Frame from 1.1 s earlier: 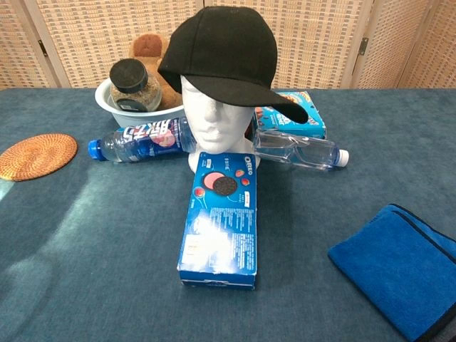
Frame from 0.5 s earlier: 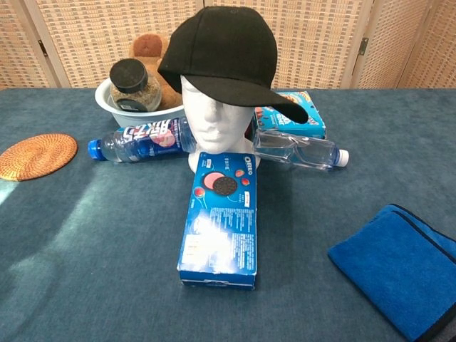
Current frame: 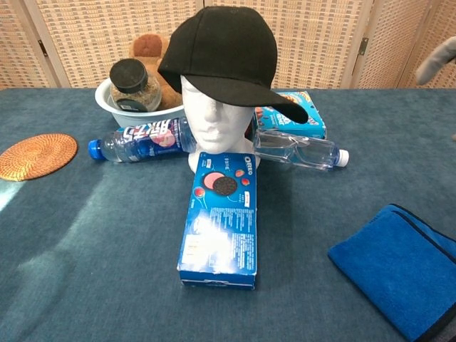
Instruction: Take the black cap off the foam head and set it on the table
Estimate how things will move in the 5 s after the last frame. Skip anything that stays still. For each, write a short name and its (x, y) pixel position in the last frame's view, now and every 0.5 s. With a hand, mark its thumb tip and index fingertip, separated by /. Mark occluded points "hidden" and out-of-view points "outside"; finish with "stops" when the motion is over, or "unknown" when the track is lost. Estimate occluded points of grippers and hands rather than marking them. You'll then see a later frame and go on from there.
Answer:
black baseball cap: (225, 58) (225, 58) (225, 58) (225, 56) (222, 49) (229, 11) (273, 2) (333, 15) (387, 71) (380, 96) (363, 114)
five-fingered robot hand: (452, 138)/(420, 82) (348, 128)/(326, 82) (301, 124)/(291, 88) (284, 108)/(281, 82) (284, 58)/(286, 42) outside outside outside outside (430, 115)/(434, 104) (404, 150)/(404, 139)

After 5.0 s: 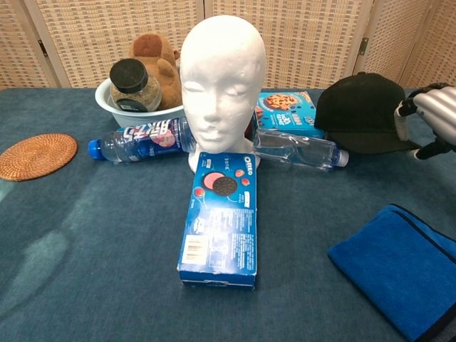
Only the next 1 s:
black baseball cap: (363, 114) (368, 121) (370, 121)
five-fingered robot hand: (404, 150)/(404, 139) (405, 169)/(395, 124) outside

